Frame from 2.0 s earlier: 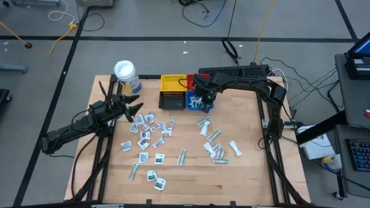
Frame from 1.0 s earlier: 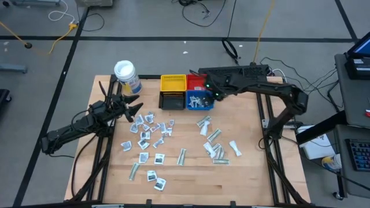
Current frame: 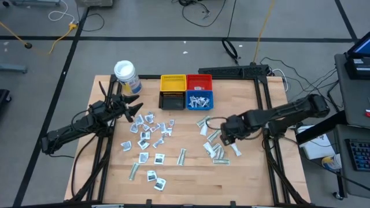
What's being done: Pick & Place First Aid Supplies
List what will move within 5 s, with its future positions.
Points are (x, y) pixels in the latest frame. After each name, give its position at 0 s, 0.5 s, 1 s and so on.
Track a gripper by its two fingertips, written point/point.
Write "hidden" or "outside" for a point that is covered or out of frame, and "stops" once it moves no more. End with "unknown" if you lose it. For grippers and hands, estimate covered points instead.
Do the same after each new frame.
white wrapped adhesive bandage: (235, 148) hidden hidden hidden hidden hidden hidden hidden (175, 111) (171, 104) (166, 96)
robot's left gripper: (140, 96)/(143, 103) (140, 96)/(143, 103) (140, 96)/(143, 103) (140, 96)/(143, 103) (140, 96)/(143, 103) (140, 96)/(143, 103) (140, 96)/(143, 103) (140, 96)/(143, 103) (141, 100)/(142, 109) (141, 84)/(141, 95) (162, 88)/(160, 98)
robot's right gripper: (231, 138)/(239, 135) (234, 149)/(241, 145) (233, 154)/(239, 151) (237, 152)/(237, 152) (238, 147)/(238, 147) (239, 136)/(239, 136) (241, 128)/(241, 128) (200, 125)/(200, 125) (165, 112)/(165, 112) (159, 101)/(159, 101) (162, 100)/(162, 100)

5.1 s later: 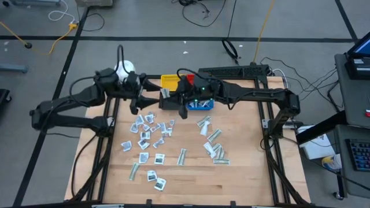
white wrapped adhesive bandage: (165, 95) (165, 95) (164, 93) (167, 89) hidden hidden (173, 102) stops
robot's left gripper: (163, 89)/(161, 100) (170, 94)/(169, 98) (169, 91)/(169, 91) (167, 88)/(167, 88) (174, 96)/(174, 96) (176, 100)/(176, 100) (175, 95)/(176, 102) (180, 80)/(182, 87) (169, 83)/(169, 92) (167, 88)/(166, 96) (166, 98)/(163, 105)
robot's right gripper: (164, 99)/(164, 99) (164, 99)/(164, 99) (171, 102)/(171, 99) (193, 91)/(194, 83) (204, 84)/(205, 75) (208, 83)/(209, 73) (208, 83)/(209, 74) (209, 88)/(209, 79) (204, 94)/(205, 87) (204, 116)/(208, 111) (200, 124)/(207, 122)

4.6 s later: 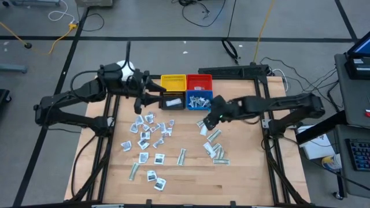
white wrapped adhesive bandage: (205, 128) hidden hidden hidden hidden hidden (202, 131) hidden hidden hidden (194, 117)
robot's left gripper: (167, 90)/(165, 98) (166, 99)/(163, 106) (166, 102)/(162, 110) (165, 102)/(162, 110) (165, 103)/(162, 110) (166, 102)/(162, 110) (166, 102)/(162, 110) (165, 102)/(162, 109) (165, 105)/(160, 112) (165, 106)/(160, 112) (167, 97)/(164, 104)
robot's right gripper: (207, 115)/(212, 112) (200, 127)/(207, 126) (200, 130)/(206, 129) (205, 131)/(207, 131) (205, 130)/(205, 130) (206, 120)/(206, 120) (197, 121)/(201, 117) (197, 126)/(201, 122) (197, 133)/(201, 128) (199, 132)/(199, 132) (196, 119)/(196, 119)

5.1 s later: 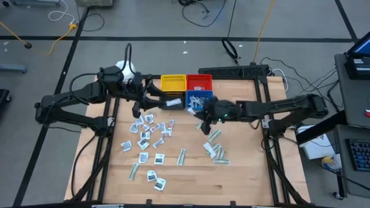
white wrapped adhesive bandage: (193, 112) (188, 103) (188, 103) (188, 103) (188, 104) (182, 100) (171, 94) hidden hidden (173, 102) (174, 103)
robot's left gripper: (168, 95)/(166, 103) (176, 93)/(174, 101) (188, 97)/(186, 105) (188, 95)/(188, 103) (189, 102)/(189, 102) (187, 98)/(187, 98) (175, 90)/(175, 90) (165, 91)/(165, 91) (167, 94)/(167, 94) (175, 100)/(175, 100) (174, 93)/(174, 100)
robot's right gripper: (194, 114)/(194, 114) (187, 103)/(187, 103) (187, 104)/(187, 104) (187, 105)/(187, 105) (187, 106)/(187, 106) (194, 110)/(195, 103) (209, 104)/(209, 94) stops

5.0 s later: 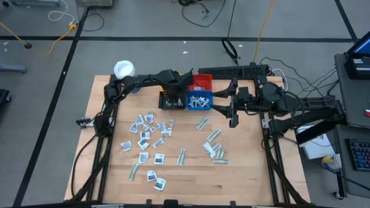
green-printed wrapped bandage: (214, 135) (214, 135) (214, 135) (214, 135) (214, 135) (214, 135) (214, 135) hidden (201, 116) (202, 112) (203, 112)
robot's left gripper: (174, 93)/(174, 100) (187, 86)/(188, 92) (192, 100)/(190, 107) (189, 127)/(187, 134) (191, 127)/(189, 134) (192, 126)/(190, 133) (192, 126)/(190, 133) (193, 120)/(191, 127) (195, 105)/(194, 112) (196, 101)/(196, 108) (206, 113)/(205, 120)
robot's right gripper: (210, 104)/(210, 94) (209, 107)/(210, 97) (209, 109)/(210, 99) (218, 125)/(219, 117) (220, 133)/(217, 125) (219, 136)/(215, 129) (218, 135)/(217, 133) (213, 130)/(213, 130) (199, 117)/(199, 117) (199, 113)/(199, 113) (196, 117)/(196, 117)

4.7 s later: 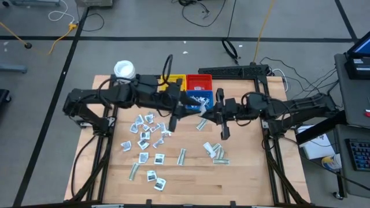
green-printed wrapped bandage: (203, 110) (203, 113) (202, 115) (193, 109) (169, 108) (163, 99) (166, 96) (170, 99) (174, 102) stops
robot's left gripper: (203, 105)/(202, 112) (206, 116)/(204, 122) (205, 119)/(205, 120) (194, 110)/(194, 110) (164, 112)/(164, 112) (159, 102)/(159, 102) (155, 91)/(155, 91) (167, 97)/(167, 97) (173, 101)/(173, 101) (172, 96)/(172, 102) (182, 89)/(183, 94)
robot's right gripper: (198, 114)/(198, 114) (197, 119)/(197, 119) (197, 119)/(197, 119) (202, 122)/(201, 113) (202, 123)/(200, 113) (202, 122)/(201, 113) (201, 117)/(200, 107) stops

